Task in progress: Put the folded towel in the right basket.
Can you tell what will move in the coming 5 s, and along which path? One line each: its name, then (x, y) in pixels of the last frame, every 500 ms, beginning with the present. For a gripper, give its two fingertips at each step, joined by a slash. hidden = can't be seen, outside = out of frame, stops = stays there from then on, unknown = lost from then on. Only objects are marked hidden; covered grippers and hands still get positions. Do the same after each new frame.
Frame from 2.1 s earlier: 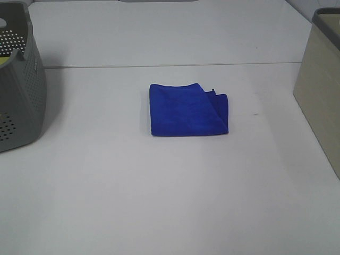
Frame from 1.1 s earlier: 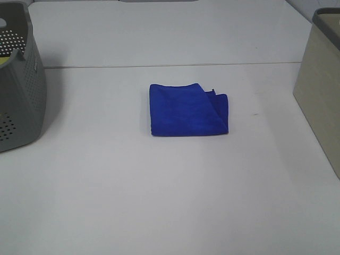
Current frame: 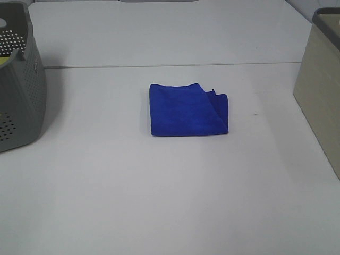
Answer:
folded blue towel: (188, 110) (188, 110) (188, 110) (188, 110) (188, 110) (188, 110) (188, 110) (187, 111) (184, 111) (182, 111) (181, 86)
black robot gripper: outside outside outside outside outside outside outside (204, 69)/(240, 83) (193, 82)/(227, 94) (182, 96)/(214, 104) (177, 76)/(198, 80)

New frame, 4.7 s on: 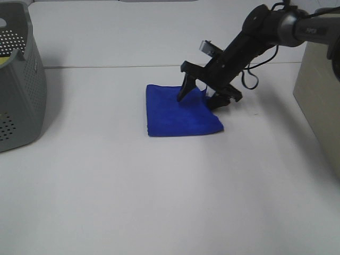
folded blue towel: (181, 111) (181, 74) (193, 40) (287, 28) (335, 29) hidden hidden hidden hidden hidden hidden
black robot gripper: (178, 100)/(209, 108) (176, 64)/(193, 67) (174, 32)/(178, 31) outside outside outside outside outside outside outside outside

